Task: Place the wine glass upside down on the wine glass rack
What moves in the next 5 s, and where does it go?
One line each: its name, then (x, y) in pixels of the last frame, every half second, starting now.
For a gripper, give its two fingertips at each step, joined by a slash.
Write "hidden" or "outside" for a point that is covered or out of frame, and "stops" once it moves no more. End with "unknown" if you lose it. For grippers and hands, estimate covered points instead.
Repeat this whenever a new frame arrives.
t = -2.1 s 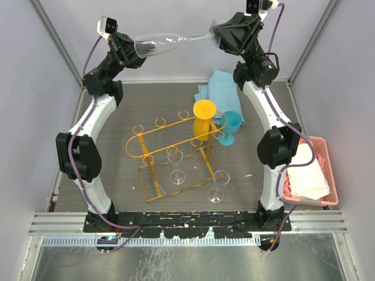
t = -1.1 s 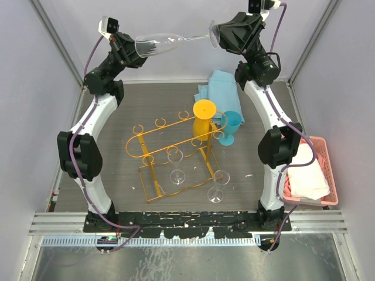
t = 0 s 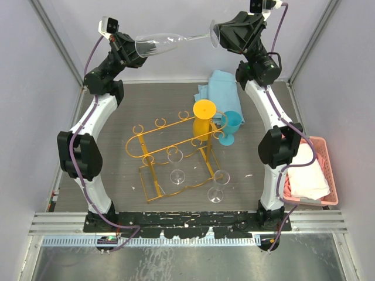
clear wine glass: (172, 41) (172, 41) (172, 40) (172, 38) (172, 35) (172, 39) (172, 47) (169, 61) (164, 79) (170, 88) (175, 97)
robot's left gripper: (153, 43)/(153, 43) (154, 43)/(153, 43) (154, 43)/(153, 43) (155, 43)/(150, 41) (152, 43)/(142, 39) (146, 42)/(136, 38) (126, 48)/(118, 43) (114, 61)/(109, 56) (109, 78)/(109, 72) (110, 87)/(111, 81) (111, 87)/(111, 80)
robot's right gripper: (219, 27)/(213, 26) (217, 29)/(211, 28) (214, 29)/(211, 29) (211, 29)/(211, 29) (212, 29)/(211, 29) (213, 28)/(213, 28) (206, 32)/(206, 32) (192, 40)/(192, 40) (173, 58)/(173, 58) (173, 69)/(173, 69) (175, 78)/(175, 78)

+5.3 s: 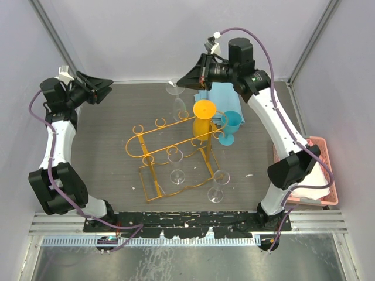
clear wine glass: (178, 102) (180, 109) (183, 115) (184, 119) (184, 123) (184, 125) (184, 126) (186, 128) (188, 130) (188, 130) (183, 136)
robot's right gripper: (177, 84)/(177, 85) (181, 92)/(181, 92) (182, 97)/(182, 97) (184, 101)/(184, 101) (184, 106)/(184, 106) (183, 106)/(183, 106) (184, 108)/(184, 108) (186, 113)/(186, 113) stops

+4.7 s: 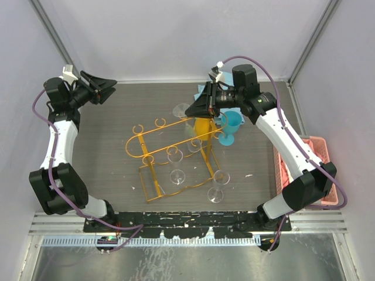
clear wine glass: (189, 130) (180, 140) (171, 150) (162, 154) (156, 157) stops
robot's left gripper: (115, 88)/(116, 81) (115, 89)/(116, 82) (116, 89)/(117, 82) (117, 93)/(118, 85) (118, 95)/(119, 88) (123, 105)/(129, 99) (127, 120)/(134, 114) (132, 127)/(140, 122) (135, 132)/(143, 127) (138, 134)/(145, 130) (139, 135)/(146, 130)
robot's right gripper: (185, 113)/(187, 115) (188, 113)/(188, 114) (189, 111)/(191, 113) (189, 109)/(191, 112) (189, 104)/(191, 106) (209, 86)/(211, 89) (228, 88)/(230, 92) (235, 94)/(237, 99) (234, 99)/(236, 104) stops

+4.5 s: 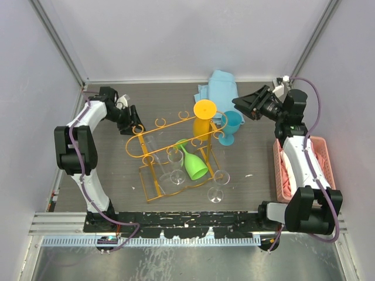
robot's left gripper: (138, 134)/(145, 130) (140, 135)/(147, 131) (143, 130)/(149, 126) (146, 132)/(152, 128) (147, 132)/(152, 129) (146, 138)/(151, 135) (145, 140)/(149, 137) (144, 144)/(147, 142) (142, 146)/(146, 144) stops

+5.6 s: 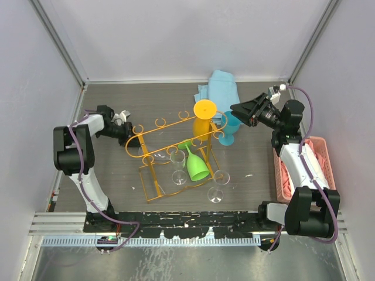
clear wine glass: (162, 156) (162, 156) (162, 156) (161, 155) (160, 155) (158, 154) (158, 153) (157, 152) (156, 150) (157, 152) (158, 154)
robot's left gripper: (143, 146)/(144, 145) (144, 146)/(144, 145) (143, 145)/(144, 145) (142, 144)/(142, 143) (141, 143)/(142, 143) (139, 141)/(140, 141) (140, 140)/(140, 139) (140, 137)/(140, 137) (139, 132)/(139, 132) (140, 136)/(140, 136) (141, 140)/(141, 139)

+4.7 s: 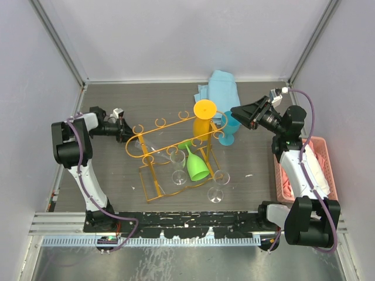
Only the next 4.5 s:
clear wine glass: (158, 153) (158, 154) (159, 155) (160, 156) (160, 155) (160, 154) (159, 149) (157, 139) (155, 126) (153, 112)
robot's left gripper: (140, 138)/(141, 137) (141, 141)/(141, 140) (141, 143)/(142, 141) (143, 144)/(144, 143) (144, 143)/(144, 143) (144, 141)/(144, 140) (144, 137)/(144, 136) (143, 132)/(143, 132) (140, 122)/(140, 122) (135, 109)/(135, 109)

